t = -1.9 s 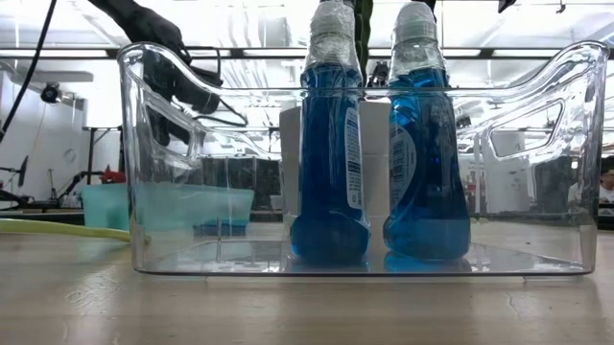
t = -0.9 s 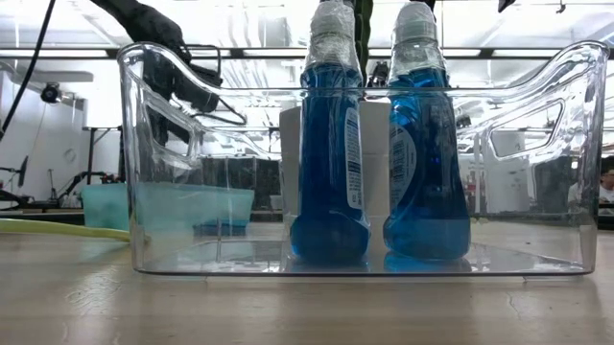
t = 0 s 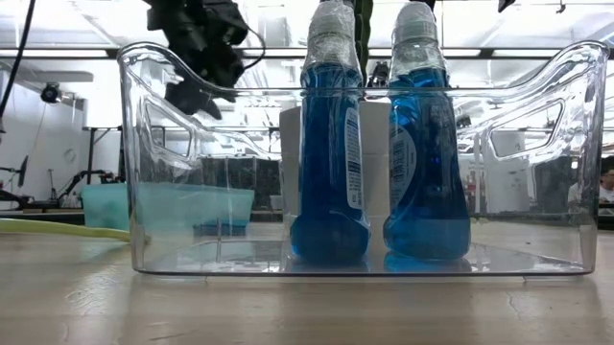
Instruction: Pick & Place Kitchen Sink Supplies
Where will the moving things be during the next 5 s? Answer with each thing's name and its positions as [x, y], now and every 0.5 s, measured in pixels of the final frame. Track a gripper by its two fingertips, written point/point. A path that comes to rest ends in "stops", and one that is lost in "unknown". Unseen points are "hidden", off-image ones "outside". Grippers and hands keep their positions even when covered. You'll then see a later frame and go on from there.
blue sponge: [220, 228] [220, 228] [220, 228] [220, 228] [219, 228] [217, 226] [218, 212] [219, 209] [220, 219] [222, 225] [222, 225]
robot's left gripper: [218, 113]/[230, 96] [236, 135]/[238, 118] [231, 188]/[230, 180] [230, 209]/[228, 204] [228, 216]/[227, 214] [222, 213]/[222, 213] [222, 184]/[222, 184] [220, 154]/[220, 154] [221, 137]/[221, 137] [220, 177]/[218, 171] [224, 204]/[219, 202]

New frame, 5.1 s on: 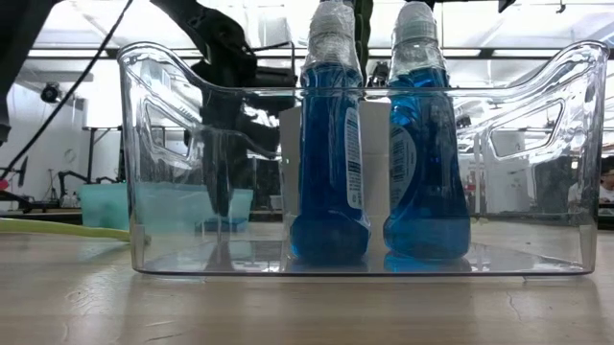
blue sponge: [222, 225] [220, 224] [216, 215] [212, 183] [216, 129] [258, 52] hidden hidden hidden hidden hidden
robot's left gripper: [224, 208]/[219, 206] [223, 220]/[221, 222] [217, 211]/[217, 211] [212, 150]/[212, 150] [213, 94]/[213, 94] [247, 19]/[247, 19] outside outside outside outside outside

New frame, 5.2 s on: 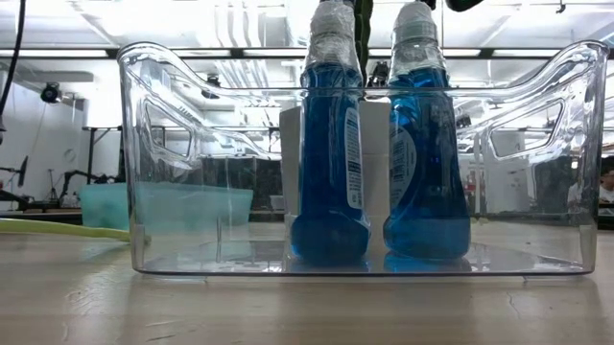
robot's right gripper: outside outside outside outside [371, 56]/[371, 56] [362, 99]/[362, 100] [373, 138]/[374, 139] [371, 149]/[372, 149] [371, 153]/[372, 153] [373, 157]/[374, 157] [375, 164]/[376, 164]

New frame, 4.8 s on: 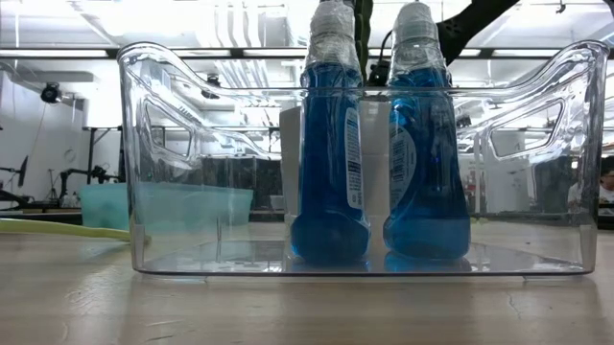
robot's left gripper: outside outside outside outside outside outside [196, 14]/outside [159, 66]/[183, 45] [159, 117]/[193, 97] [96, 164]/[137, 150] [83, 201]/[130, 189]
robot's right gripper: [375, 162]/[375, 163] [376, 164]/[377, 166] [381, 163]/[392, 169] [375, 143]/[385, 150] [369, 121]/[378, 128] [352, 77]/[359, 85] [342, 11]/[347, 21] outside outside outside/[364, 1] outside/[364, 1]

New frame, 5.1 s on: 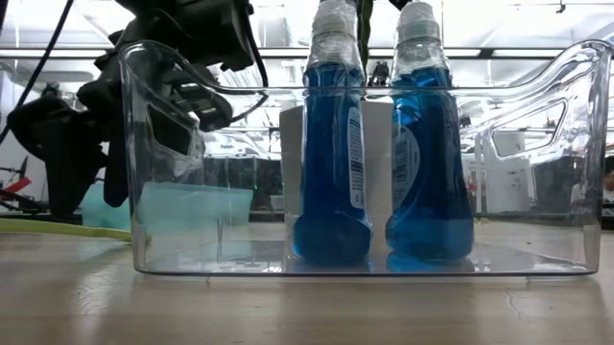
green dish brush: [59, 229] [59, 229] [59, 229] [59, 229] [59, 229] [58, 229] [52, 229] [47, 230] [26, 233] [67, 218] [117, 172]
robot's left gripper: [75, 204]/[122, 193] [79, 198]/[124, 186] [65, 196]/[102, 186] [85, 170]/[98, 149] [77, 176]/[32, 156] [111, 180]/[45, 180] [113, 207]/[43, 218] [117, 206]/[43, 220] [71, 241]/[45, 246] [101, 220]/[79, 225] [117, 172]/[105, 177]

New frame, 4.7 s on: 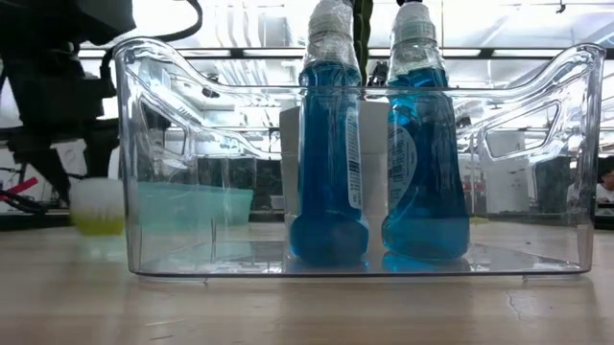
green dish brush: [97, 208] [130, 147] [150, 112] [169, 120] [182, 150] [184, 191] [182, 206] stops
robot's left gripper: [108, 203]/[94, 207] [122, 152]/[113, 156] [146, 115]/[145, 117] [162, 120]/[165, 121] [170, 164]/[173, 165] [163, 203]/[164, 204] [165, 204]/[167, 207] [165, 181]/[171, 184] [149, 121]/[162, 110] [130, 56]/[145, 28] outside

